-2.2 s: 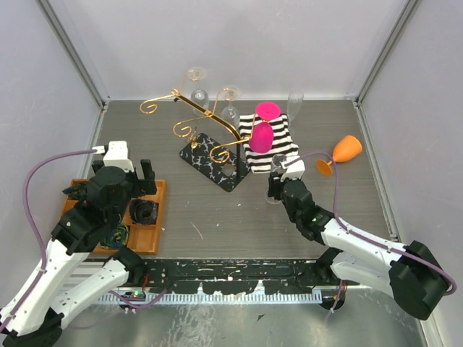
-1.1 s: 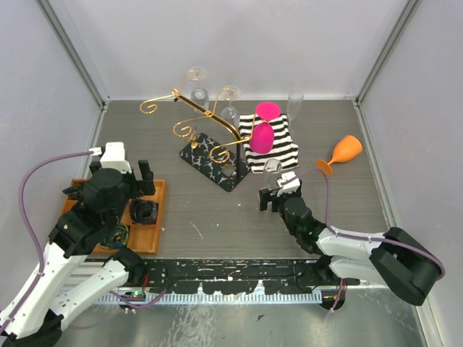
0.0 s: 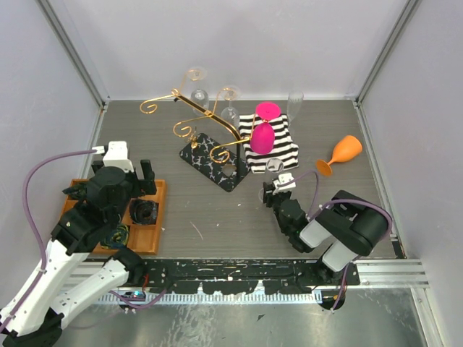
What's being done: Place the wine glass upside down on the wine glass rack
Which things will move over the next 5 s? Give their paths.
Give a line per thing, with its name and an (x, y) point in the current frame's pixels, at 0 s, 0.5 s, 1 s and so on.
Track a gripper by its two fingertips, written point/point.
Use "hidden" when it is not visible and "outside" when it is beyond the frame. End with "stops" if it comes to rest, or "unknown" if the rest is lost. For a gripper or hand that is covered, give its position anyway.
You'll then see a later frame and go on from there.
clear wine glass: (272, 179) (280, 169) (288, 159) (295, 148) (299, 139) (294, 143) (302, 155) (301, 156) (287, 157) (259, 155) (234, 167)
robot's left gripper: (123, 172)/(153, 172) (121, 173)/(151, 172) (118, 174)/(147, 173) (140, 155)/(166, 157) (179, 139)/(198, 142) (226, 143)/(241, 151) (247, 150)/(258, 156) (255, 153)/(255, 153) (239, 148)/(239, 148) (205, 135)/(205, 135) (187, 135)/(187, 135)
robot's right gripper: (265, 181)/(272, 180) (269, 179)/(271, 179) (279, 169)/(282, 169) (281, 162)/(284, 161) (275, 144)/(277, 142) (264, 145)/(266, 141) (269, 151)/(272, 147) (269, 151)/(272, 146) (265, 163)/(282, 141) (269, 176)/(287, 156) (283, 177)/(303, 164)

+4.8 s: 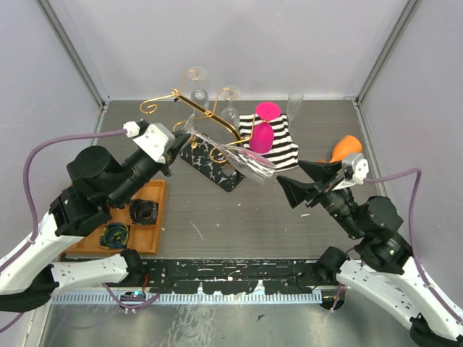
clear wine glass: (239, 157) (225, 187) (222, 201) (227, 218) (228, 233) (228, 242) (225, 245) (224, 232) (223, 210) (218, 200) (215, 200)
robot's left gripper: (188, 132)/(188, 132) (196, 156)/(196, 156) (206, 169)/(206, 169) (216, 182)/(216, 182) (225, 196)/(225, 196) (229, 202)/(229, 202) (228, 204)/(228, 204) (225, 187)/(223, 211) (213, 178)/(222, 196) (219, 174)/(230, 186) (233, 182)/(236, 186)
robot's right gripper: (277, 175)/(296, 161) (274, 182)/(291, 167) (237, 194)/(247, 182) (245, 198)/(252, 178) (241, 206)/(243, 187) (236, 206)/(236, 197) (234, 203)/(234, 203) (240, 194)/(240, 194) (240, 176)/(240, 175) (240, 165)/(240, 164) (241, 167)/(241, 166)

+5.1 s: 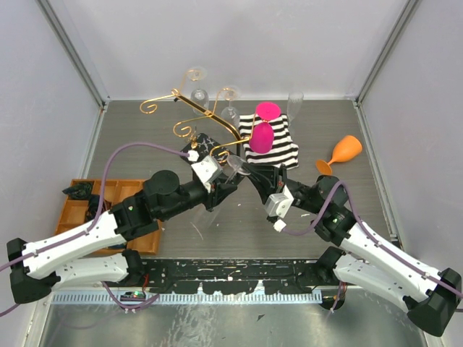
clear wine glass: (215, 201) (215, 202) (219, 203) (221, 204) (204, 199) (184, 194) (200, 205) (207, 210) (208, 211) (202, 208) (195, 207)
robot's left gripper: (233, 182)/(236, 186) (233, 182)/(239, 190) (235, 184)/(236, 186) (235, 185)/(236, 187) (214, 179)/(216, 180) (188, 172)/(190, 173) (212, 186)/(213, 187) (224, 193)/(226, 195) (223, 194)/(224, 196) (219, 192)/(220, 194) (217, 192)/(219, 194)
robot's right gripper: (241, 167)/(242, 166) (241, 168)/(241, 167) (242, 169)/(242, 168) (241, 173)/(246, 161) (246, 184)/(254, 169) (249, 189)/(257, 174) (235, 189)/(238, 174) (227, 191)/(228, 179) (228, 186)/(229, 180) (230, 186)/(231, 178) (228, 182)/(230, 171)

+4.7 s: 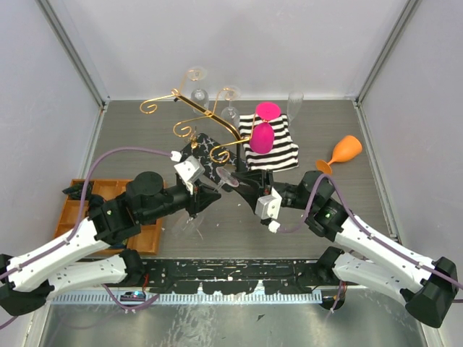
clear wine glass: (200, 207) (190, 207) (179, 199) (159, 174) (157, 151) (168, 147) (171, 141) (166, 136) (162, 134) (159, 132) (154, 132)
robot's left gripper: (219, 192)/(220, 193) (209, 192)/(211, 193) (186, 180)/(188, 181) (157, 153)/(159, 154) (156, 129)/(158, 129) (168, 126)/(169, 127) (172, 119)/(173, 120) (165, 112)/(167, 112) (161, 109)/(162, 110) (155, 108)/(157, 108) (150, 107)/(152, 107)
robot's right gripper: (229, 184)/(230, 175) (230, 181)/(232, 169) (247, 198)/(250, 187) (250, 204)/(253, 192) (252, 209)/(255, 198) (252, 210)/(255, 198) (252, 210)/(255, 199) (252, 212)/(255, 200) (252, 215)/(255, 200) stops

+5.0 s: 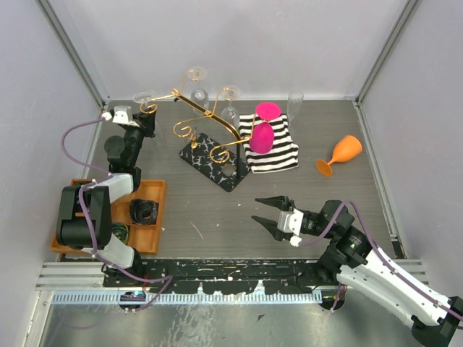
robot's left gripper: (150, 108)/(152, 108) (151, 115)/(153, 115) (155, 117)/(161, 119) (151, 119)/(163, 121) (133, 132)/(148, 130) (127, 156)/(146, 150) (125, 170)/(147, 164) (129, 182)/(151, 175) (133, 183)/(155, 177) stops
robot's right gripper: (251, 216)/(254, 200) (251, 217)/(254, 201) (252, 216)/(254, 200) (252, 215)/(255, 199) (250, 206)/(257, 191) (269, 187)/(284, 185) (295, 170)/(311, 175) (288, 146)/(304, 152) (279, 136)/(295, 139) (277, 130)/(292, 131) (280, 124)/(296, 124)

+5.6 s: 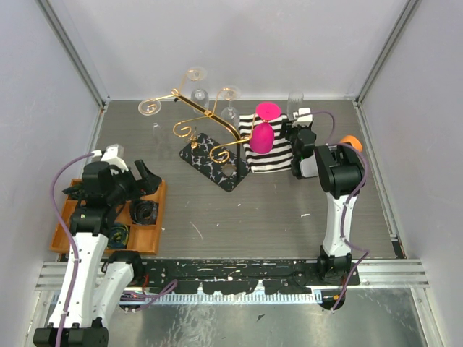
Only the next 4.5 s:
ribbed clear flute glass: (293, 111) (293, 111) (293, 111) (293, 110) (292, 110) (291, 109) (290, 109) (293, 106) (301, 103) (308, 103)
robot's right gripper: (284, 120)/(299, 119) (282, 117)/(297, 115) (283, 118)/(297, 115) (283, 116)/(293, 113) (284, 112)/(292, 110) (282, 110)/(290, 108) (282, 110)/(290, 108) (286, 107)/(293, 105) (294, 103)/(303, 100) (305, 103)/(314, 102)

